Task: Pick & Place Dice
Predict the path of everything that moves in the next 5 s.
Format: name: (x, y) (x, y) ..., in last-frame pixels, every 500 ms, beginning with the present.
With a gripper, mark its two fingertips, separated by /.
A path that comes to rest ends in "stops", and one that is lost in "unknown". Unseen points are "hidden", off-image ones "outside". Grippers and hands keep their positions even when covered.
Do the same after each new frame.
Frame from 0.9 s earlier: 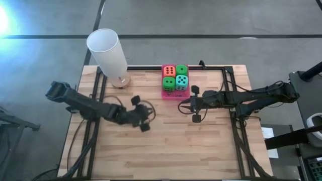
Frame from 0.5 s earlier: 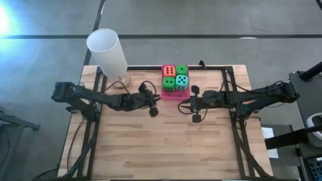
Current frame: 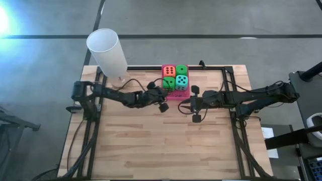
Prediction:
robot's left gripper: (167, 93)/(168, 94) (168, 87)/(169, 88) (167, 86)/(169, 89) (166, 87)/(168, 89) (167, 86)/(170, 88) (165, 87)/(166, 88) (153, 96)/(153, 96) (138, 99)/(138, 99) (130, 97)/(130, 97) (127, 96)/(127, 96) (124, 95)/(124, 95)
robot's right gripper: (181, 106)/(180, 104) (181, 106)/(181, 104) (181, 106)/(181, 104) (181, 106)/(181, 104) (181, 106)/(181, 104) (181, 106)/(181, 104) (185, 110)/(185, 110) (195, 111)/(195, 111) (206, 108)/(206, 108) (215, 105)/(215, 105) (221, 104)/(221, 104)

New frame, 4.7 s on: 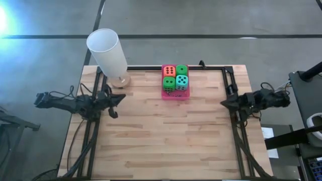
robot's right gripper: (220, 103)/(220, 103) (221, 104)/(221, 104) (218, 106)/(218, 106) (210, 111)/(210, 111) (206, 115)/(206, 115) stops

